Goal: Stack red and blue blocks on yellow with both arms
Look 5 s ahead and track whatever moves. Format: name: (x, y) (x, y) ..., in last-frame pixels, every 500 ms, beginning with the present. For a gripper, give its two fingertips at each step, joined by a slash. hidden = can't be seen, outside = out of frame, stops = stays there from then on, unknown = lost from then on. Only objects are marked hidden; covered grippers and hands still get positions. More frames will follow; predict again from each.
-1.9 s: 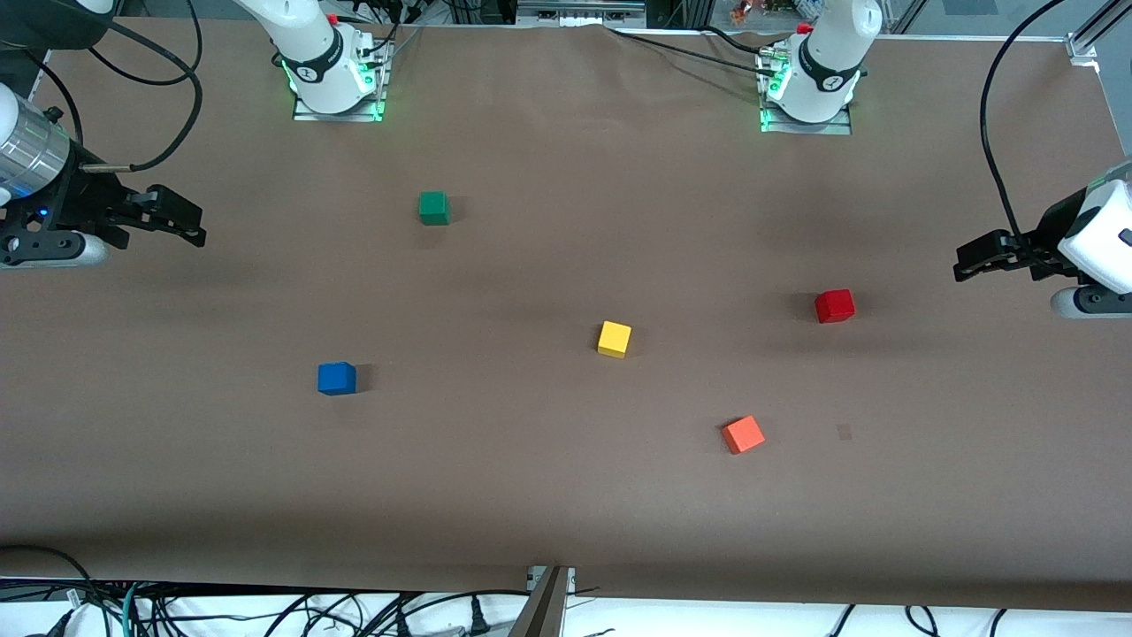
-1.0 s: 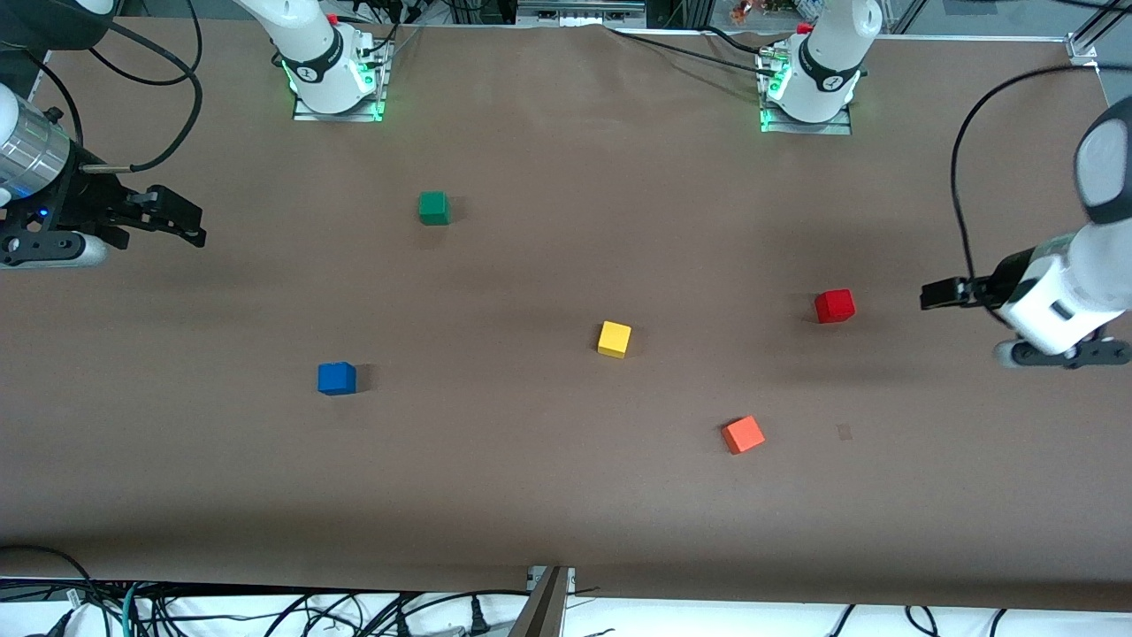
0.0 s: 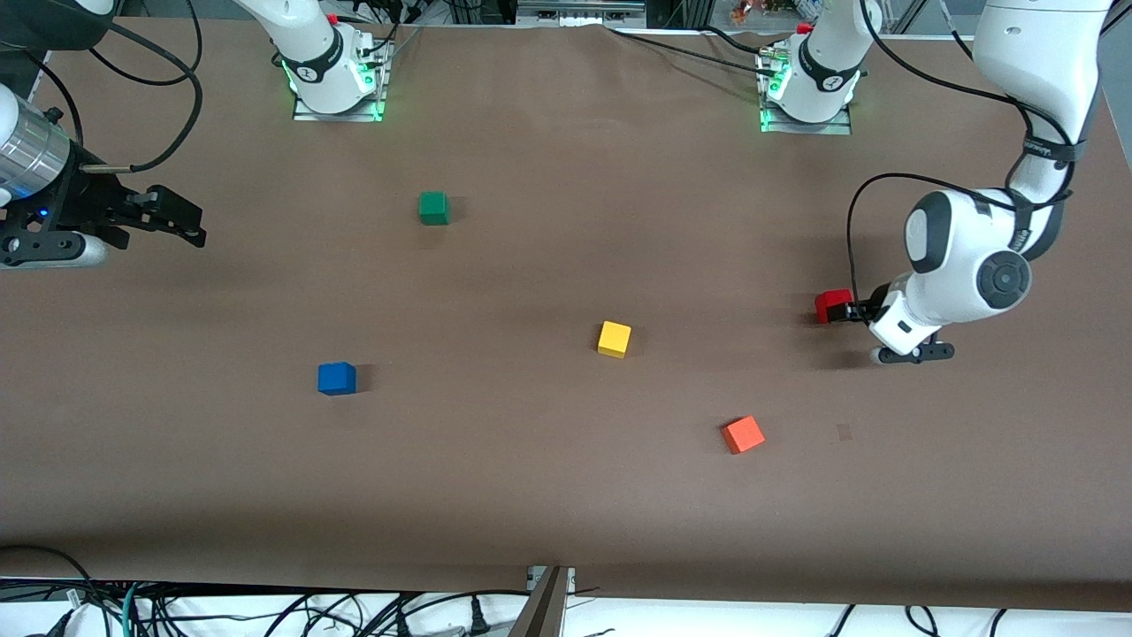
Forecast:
red block: (835, 306) (830, 307) (826, 313) hidden hidden hidden hidden hidden hidden hidden (619, 334)
robot's left gripper: (830, 318)/(875, 315) (815, 306)/(857, 302) (814, 307)/(840, 304) (771, 326)/(799, 323) (666, 332)/(697, 334) (610, 319)/(639, 325) (602, 319)/(629, 325) (605, 326)/(632, 332) (594, 329)/(641, 336) (664, 357)/(722, 357) (829, 382)/(893, 366)
robot's right gripper: (129, 242)/(200, 241) (129, 242)/(199, 241) (129, 242)/(199, 241) (129, 242)/(199, 241) (126, 242)/(196, 241) (125, 243)/(195, 242) (126, 243)/(196, 243) (143, 269)/(211, 268) (152, 296)/(219, 294) (209, 340)/(268, 339) (289, 386)/(338, 383)

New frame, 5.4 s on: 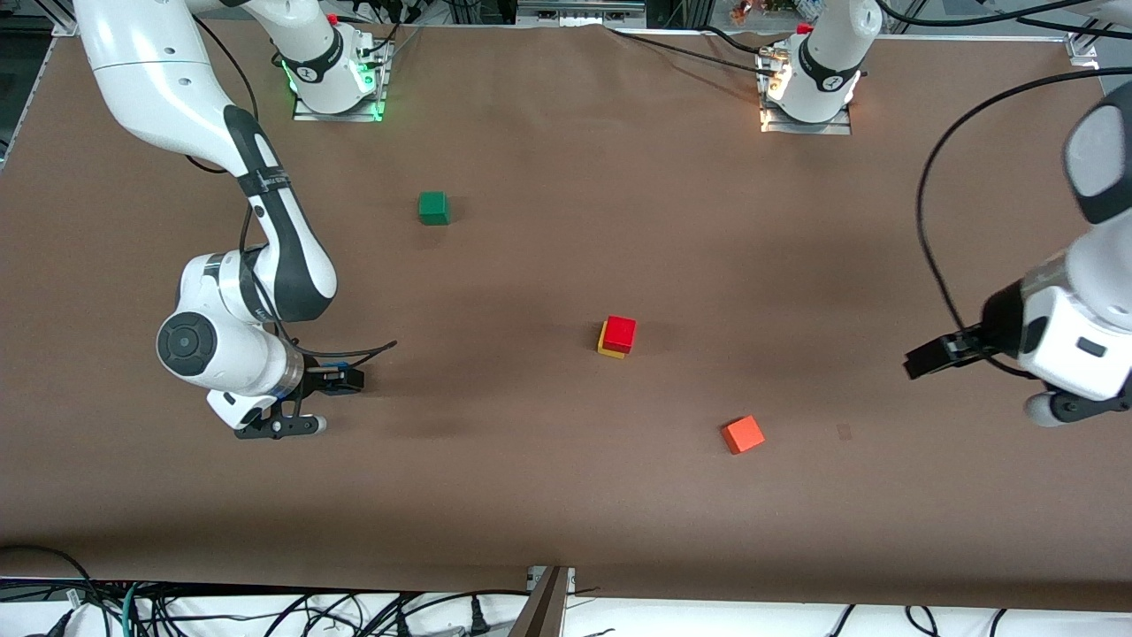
blue block: (336, 379) (336, 379) (336, 379) (341, 380) (414, 361) (501, 338) (588, 314) (618, 303) (619, 306) (618, 312) (617, 318)
robot's left gripper: (912, 370)/(975, 351) (986, 347)/(1054, 337) (963, 286)/(1031, 278) (941, 267)/(1008, 261) (937, 269)/(1004, 263) (951, 276)/(1018, 268) (956, 285)/(1023, 277) stops
robot's right gripper: (306, 389)/(354, 386) (305, 381)/(350, 379) (314, 378)/(350, 376) (321, 379)/(348, 378) (357, 364)/(387, 364) (463, 333)/(495, 336) (566, 318)/(597, 321) (601, 308)/(631, 310) (603, 312)/(633, 314) stops

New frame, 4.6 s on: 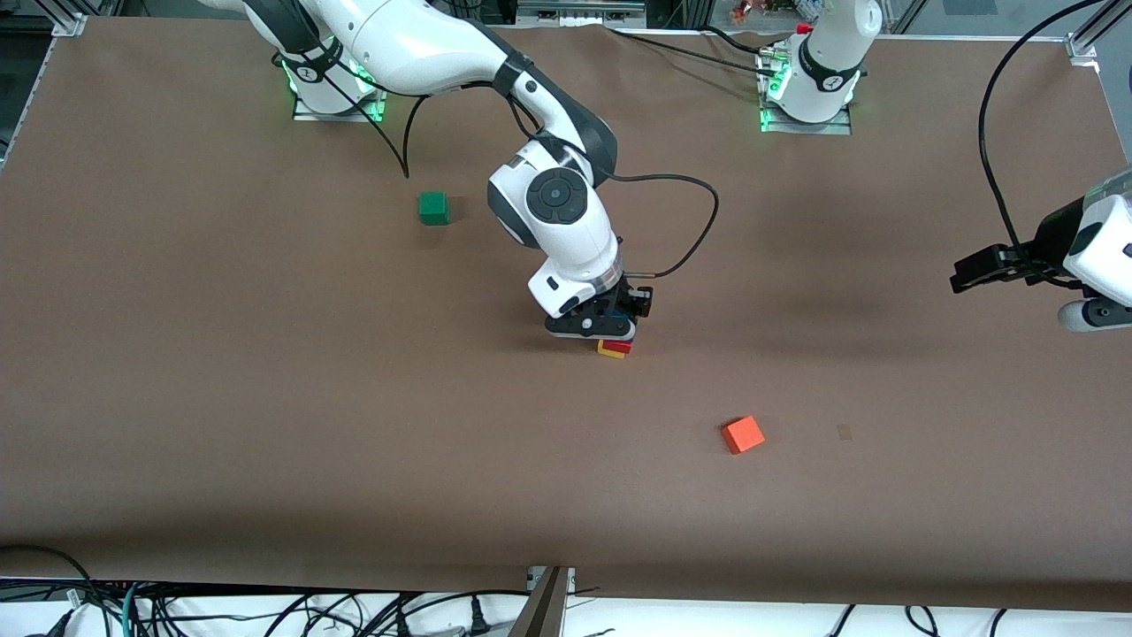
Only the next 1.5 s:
robot's right gripper: (603, 319)/(632, 321) (595, 320)/(636, 323) (566, 330)/(618, 336) (417, 325)/(475, 341)

